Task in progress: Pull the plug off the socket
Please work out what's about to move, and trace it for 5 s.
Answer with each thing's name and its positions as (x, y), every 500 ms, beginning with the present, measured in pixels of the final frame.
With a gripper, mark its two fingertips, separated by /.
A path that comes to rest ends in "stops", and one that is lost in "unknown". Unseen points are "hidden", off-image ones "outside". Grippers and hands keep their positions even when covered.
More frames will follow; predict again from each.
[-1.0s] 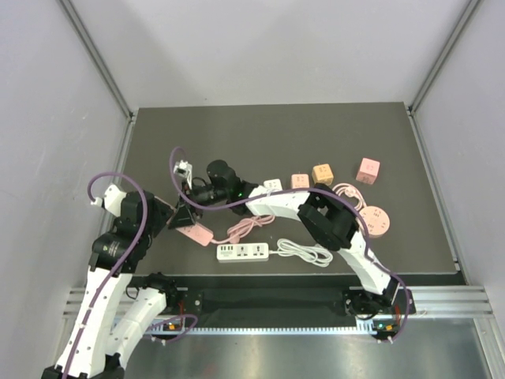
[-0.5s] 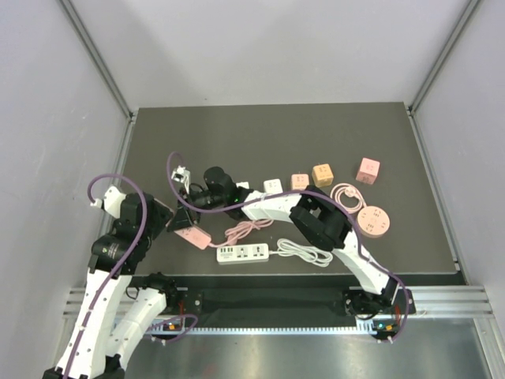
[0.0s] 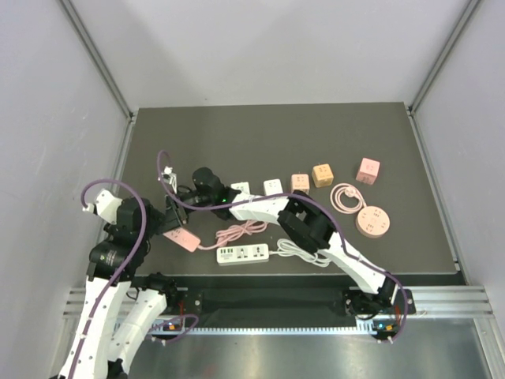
robot's left gripper: (142, 227)/(155, 211) (140, 226)/(153, 210) (138, 225)/(152, 209) (150, 219)/(163, 204) (110, 219)/(125, 201) (110, 215)/(126, 198) (121, 214)/(137, 198) (164, 208)/(182, 198) (195, 198)/(211, 194) (202, 192)/(219, 189) (205, 193)/(222, 190)
robot's right gripper: (156, 232)/(156, 230) (154, 232)/(155, 231) (152, 232)/(154, 230) (169, 231)/(172, 230) (161, 238)/(164, 237) (153, 241)/(163, 233) (170, 211)/(185, 201) (219, 150)/(235, 146) (271, 143)/(287, 143) (272, 148)/(287, 148) (273, 147)/(288, 147)

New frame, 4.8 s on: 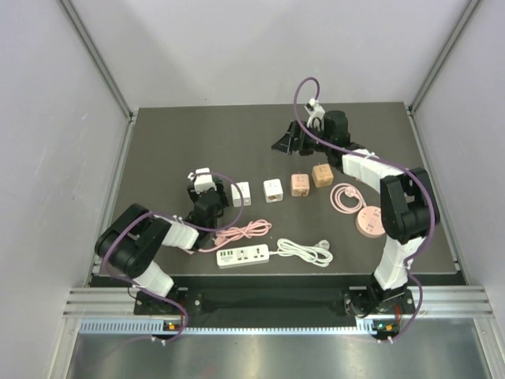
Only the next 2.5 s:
robot's left gripper: (205, 191)/(221, 188) (202, 193)/(225, 189) (194, 187)/(218, 179) (199, 194)/(221, 188) (225, 222)/(238, 219) (227, 217)/(232, 221)
robot's right gripper: (273, 147)/(288, 147) (273, 147)/(287, 147) (273, 147)/(287, 147) (260, 159)/(278, 159) (294, 214)/(315, 215) (310, 225)/(324, 231)

